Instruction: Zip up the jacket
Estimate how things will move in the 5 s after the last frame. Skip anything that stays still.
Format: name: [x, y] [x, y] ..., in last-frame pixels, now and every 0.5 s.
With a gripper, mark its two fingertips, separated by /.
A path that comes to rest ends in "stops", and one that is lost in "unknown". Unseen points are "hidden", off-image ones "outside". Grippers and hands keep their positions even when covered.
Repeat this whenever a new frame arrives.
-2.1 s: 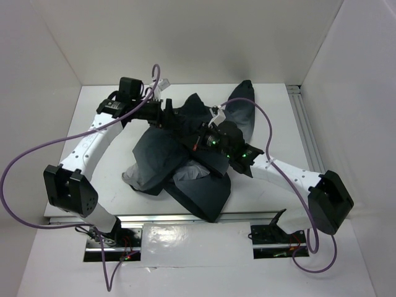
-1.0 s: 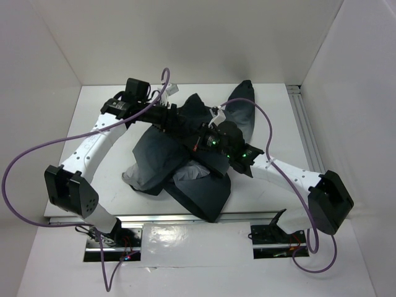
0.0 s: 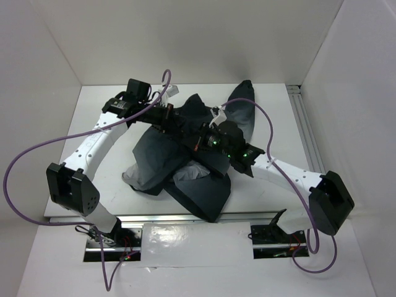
dark and light grey jacket: [191, 153] [191, 151] [190, 151] [190, 148] [194, 145] [193, 147] [193, 147] [193, 147] [193, 146] [191, 134] [181, 136]
robot's left gripper: [181, 134]/[181, 134] [178, 111]/[178, 111] [171, 94]/[171, 94] [164, 89]/[164, 89] [115, 38]/[115, 38] [147, 90]/[147, 89] [163, 131]/[179, 124] [162, 140]/[177, 132] [172, 134]/[172, 134] [164, 72]/[164, 72] [135, 63]/[135, 63]
robot's right gripper: [183, 140]/[183, 140] [179, 122]/[179, 122] [177, 116]/[177, 116] [181, 143]/[181, 143] [186, 114]/[186, 114] [187, 139]/[187, 139] [189, 153]/[189, 153] [190, 152]/[190, 152] [191, 152]/[191, 152] [178, 114]/[178, 114] [177, 150]/[177, 150]

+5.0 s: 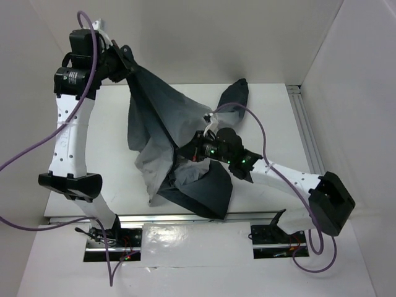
dark and light grey jacket: [180, 136] [162, 110] [167, 138] [164, 137] [159, 138] [163, 139] [172, 134] [177, 128] [193, 122] [190, 113] [182, 103]
robot's left gripper: [136, 66]/[136, 66] [99, 39]/[99, 39] [125, 87]/[125, 87] [93, 91]/[93, 91] [87, 99]/[87, 99] [107, 96]/[107, 96] [149, 72]/[149, 72] [156, 62]/[156, 62] [128, 100]/[146, 95] [169, 157]/[187, 157] [162, 108]/[162, 108]
robot's right gripper: [177, 152]/[177, 152] [192, 82]/[192, 82] [184, 154]/[184, 154] [150, 160]/[150, 160] [157, 155]/[157, 155] [169, 159]/[170, 158] [180, 160]/[194, 153] [169, 135]/[171, 134] [185, 92]/[185, 92] [188, 75]/[188, 75] [195, 48]/[195, 48]

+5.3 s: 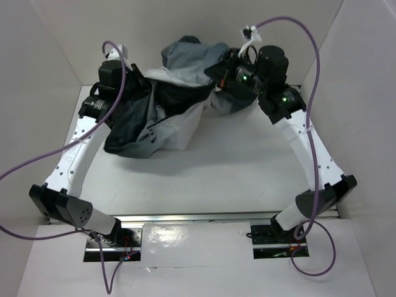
dark and light grey jacket: [178, 97] [176, 129] [176, 131] [176, 131] [176, 131] [176, 131] [176, 131] [179, 131] [193, 130] [189, 127] [179, 125]
robot's left gripper: [145, 86]/[151, 84] [160, 131]/[169, 130] [206, 145]/[213, 143] [211, 128]/[217, 126] [214, 127]/[220, 125] [214, 125]/[218, 123] [214, 123]/[214, 123] [201, 127]/[201, 127] [173, 134]/[173, 134] [147, 123]/[147, 123] [115, 108]/[132, 97]
robot's right gripper: [206, 70]/[206, 70] [211, 113]/[211, 113] [209, 111]/[209, 111] [208, 111]/[208, 111] [208, 111]/[208, 111] [209, 110]/[209, 110] [209, 110]/[209, 110] [210, 109]/[210, 109] [236, 89]/[236, 89] [222, 90]/[225, 91] [218, 130]/[236, 134]

